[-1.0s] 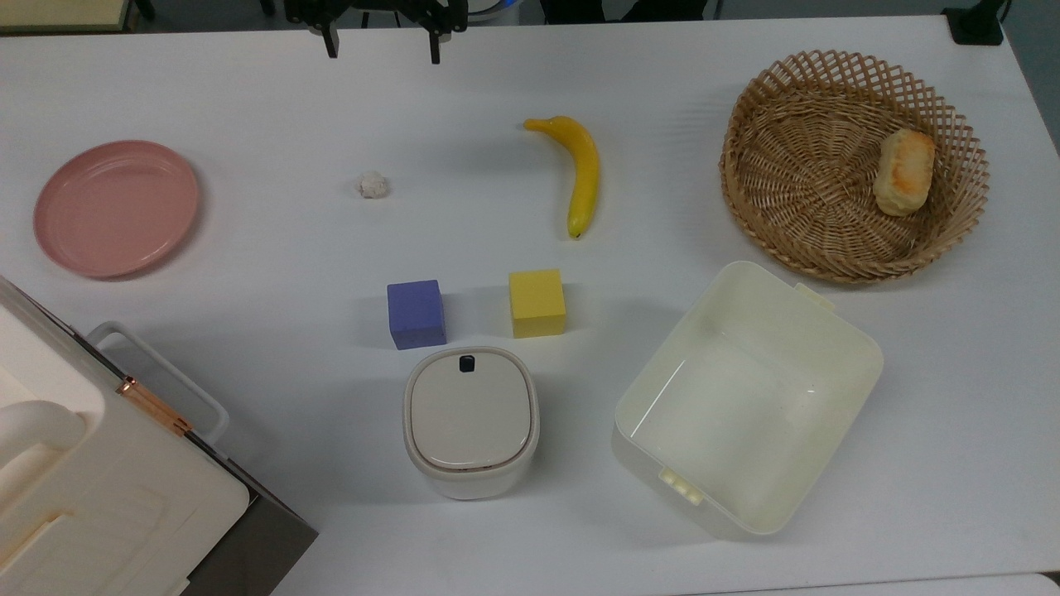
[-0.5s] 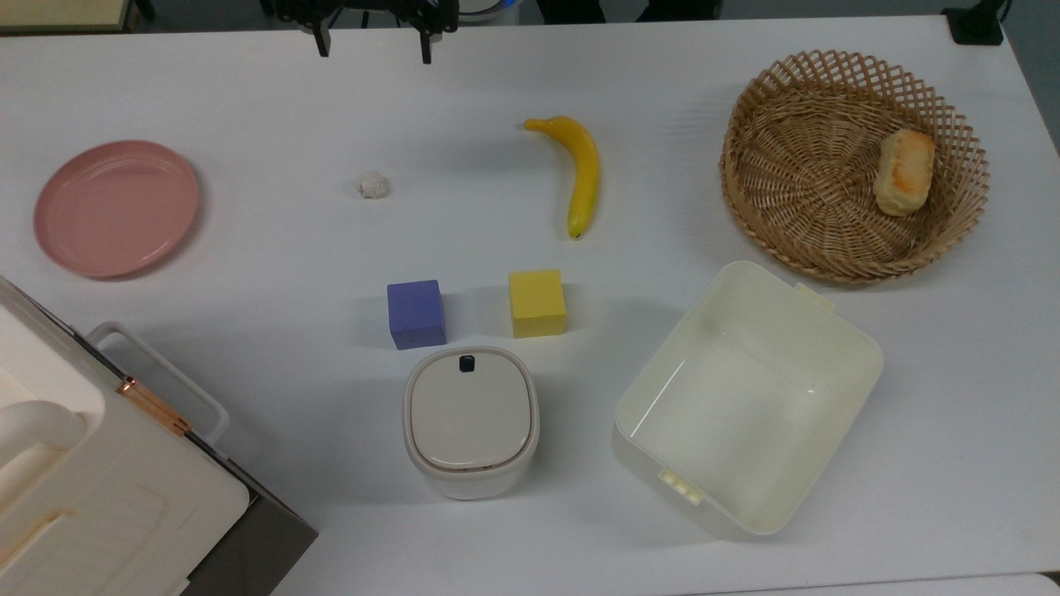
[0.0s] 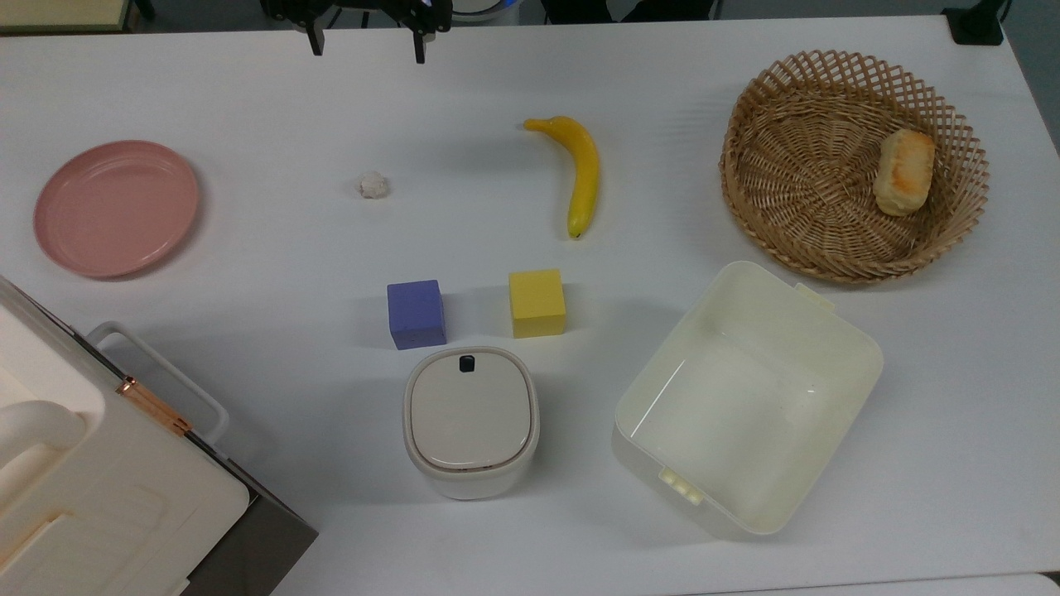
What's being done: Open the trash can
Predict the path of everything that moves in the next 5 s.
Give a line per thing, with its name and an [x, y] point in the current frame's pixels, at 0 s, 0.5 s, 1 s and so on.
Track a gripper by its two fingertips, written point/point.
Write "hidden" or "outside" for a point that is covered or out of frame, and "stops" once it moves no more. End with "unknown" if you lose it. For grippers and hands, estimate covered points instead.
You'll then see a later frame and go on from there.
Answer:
black robot gripper: [318, 55]/[421, 63] [316, 55]/[419, 63] [316, 55]/[419, 63] [316, 55]/[419, 63] [317, 55]/[418, 63] [321, 57]/[415, 65] [361, 68]/[377, 68] [366, 76]/[375, 76] [374, 143]/[382, 143] [395, 251]/[403, 251] [420, 323]/[429, 323]

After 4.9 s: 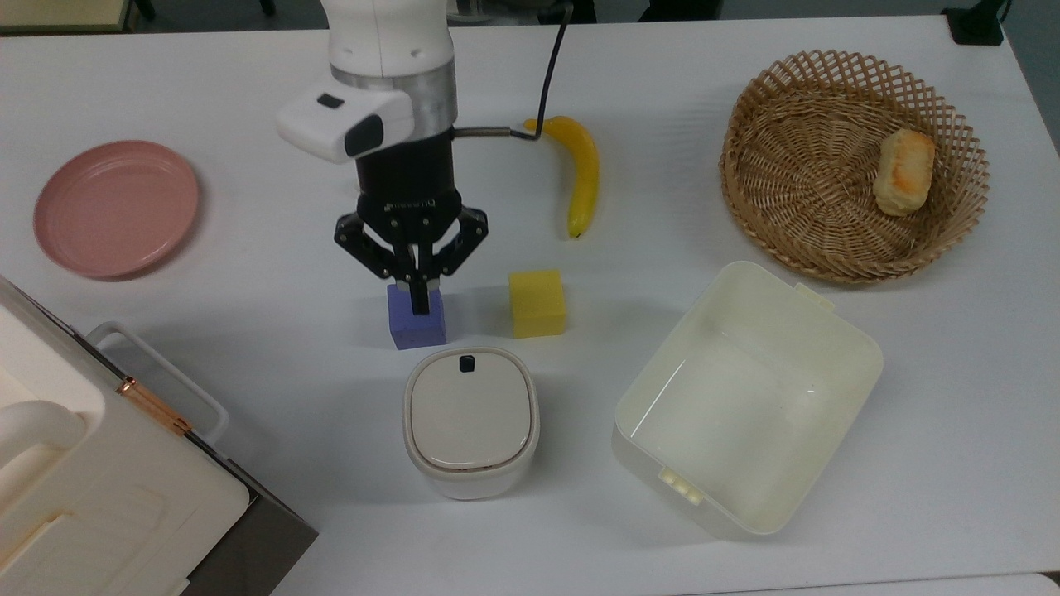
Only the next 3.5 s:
black robot gripper: [416, 313]/[424, 313] [440, 364]/[449, 364] [457, 390]/[465, 390] [460, 396]/[469, 396] [460, 391]/[468, 391] [454, 327]/[462, 327] [439, 203]/[447, 203] [406, 85]/[421, 85]

